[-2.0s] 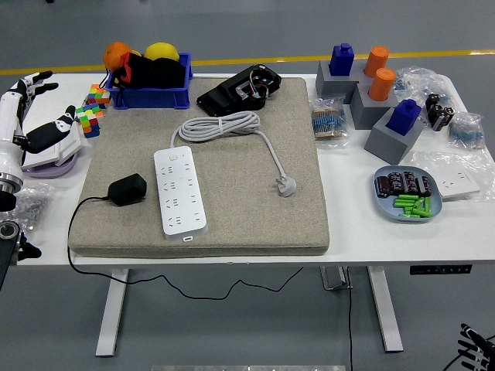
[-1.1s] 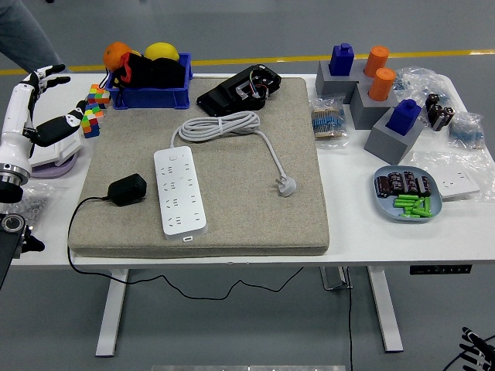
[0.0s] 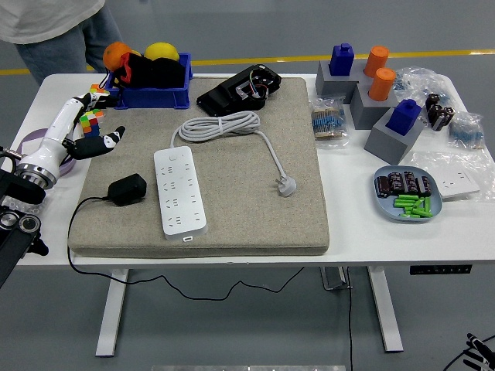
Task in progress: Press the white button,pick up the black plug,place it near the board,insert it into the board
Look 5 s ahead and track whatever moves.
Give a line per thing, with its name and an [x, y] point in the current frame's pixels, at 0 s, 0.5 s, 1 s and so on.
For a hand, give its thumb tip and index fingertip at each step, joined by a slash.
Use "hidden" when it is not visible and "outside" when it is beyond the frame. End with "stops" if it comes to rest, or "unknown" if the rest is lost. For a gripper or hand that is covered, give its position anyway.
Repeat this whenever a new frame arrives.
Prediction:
left robot hand: [122, 128]/[111, 96] [131, 149]/[133, 128] [139, 169]/[138, 145] [137, 185]/[134, 167] [130, 198]/[128, 180] [135, 192]/[131, 176] [127, 192]/[124, 170] [122, 189]/[121, 167] [119, 188]/[118, 165] [122, 192]/[121, 170] [127, 194]/[125, 172]
right robot hand: [469, 335]/[467, 342] [470, 336]/[469, 345] [471, 335]/[469, 343] [472, 335]/[470, 344] [469, 335]/[467, 343] [469, 335]/[467, 343] [463, 322]/[462, 330] [464, 326]/[463, 334] [466, 327]/[464, 335] [468, 330]/[467, 338] [468, 332]/[466, 341]
human hand on the left: outside outside [67, 39]/[69, 53] [52, 61]/[52, 70] [27, 80]/[26, 88] [33, 82]/[33, 89] [39, 81]/[38, 88] [40, 80]/[39, 88] [66, 66]/[60, 73] [93, 54]/[89, 62] [80, 47]/[77, 57]

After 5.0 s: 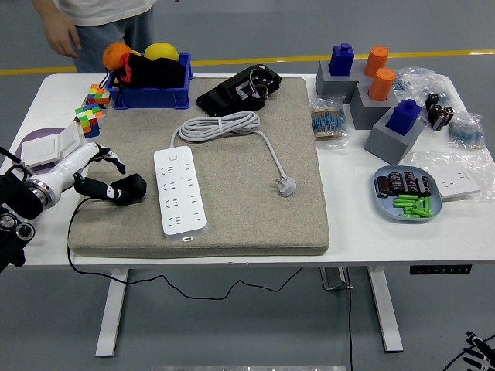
black power adapter plug: [128, 189] [128, 189] [128, 189] [130, 190] [131, 188] [147, 172] [166, 175] [164, 177] [159, 178] stops
left robot hand: [127, 194]/[125, 172] [128, 198]/[127, 180] [131, 199]/[130, 182] [134, 200]/[131, 182] [137, 196]/[134, 180] [151, 181]/[148, 163] [170, 184]/[167, 165] [169, 185]/[166, 166] [165, 187]/[161, 167] stops
human hand on the left: [80, 47]/[77, 57] [53, 74]/[43, 86] [36, 65]/[48, 74] [57, 40]/[68, 49] [72, 44]/[82, 53] [77, 45]/[86, 53] [77, 45]/[85, 53] [77, 46]/[86, 53] [78, 47]/[87, 54] stops
human hand on the right: outside [195, 3]/[200, 10] [189, 70]/[206, 80] [158, 147]/[199, 167] [163, 149]/[197, 169] stops

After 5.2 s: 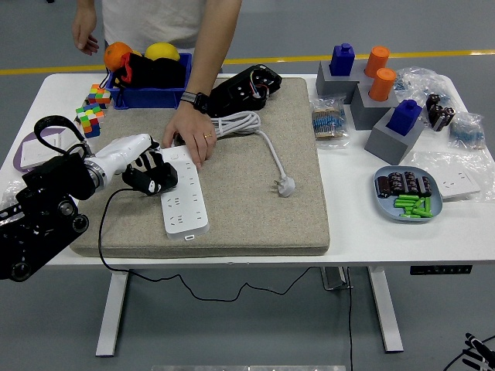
left robot hand: [165, 186]/[162, 168] [163, 188]/[160, 169] [170, 190]/[168, 169] [175, 193]/[171, 171] [176, 193]/[173, 171] [179, 186]/[184, 163] [164, 164]/[165, 138] [109, 118]/[96, 87] [45, 85]/[21, 56] [22, 81]/[0, 53] [13, 87]/[0, 58]
right robot hand: [467, 335]/[466, 342] [466, 332]/[465, 340] [466, 334]/[464, 341] [465, 334]/[464, 342] [465, 334]/[463, 342] [464, 335]/[463, 342] [463, 337]/[462, 344] [462, 338]/[461, 345] [459, 336]/[458, 343] [455, 335]/[454, 342] [454, 336]/[453, 343]
human hand on the left: [80, 48]/[90, 55] [81, 47]/[91, 54] [81, 48]/[91, 55] [81, 49]/[91, 55] [82, 49]/[92, 56] [83, 49]/[93, 56] [72, 41]/[82, 48] [54, 29]/[64, 37] outside outside outside
human hand on the right: [165, 148]/[199, 169] [164, 148]/[198, 169] [166, 149]/[200, 169] [166, 149]/[201, 169] [166, 149]/[200, 169] [166, 149]/[201, 169] [166, 148]/[201, 170] [156, 96]/[181, 109] [141, 16]/[149, 17] outside outside

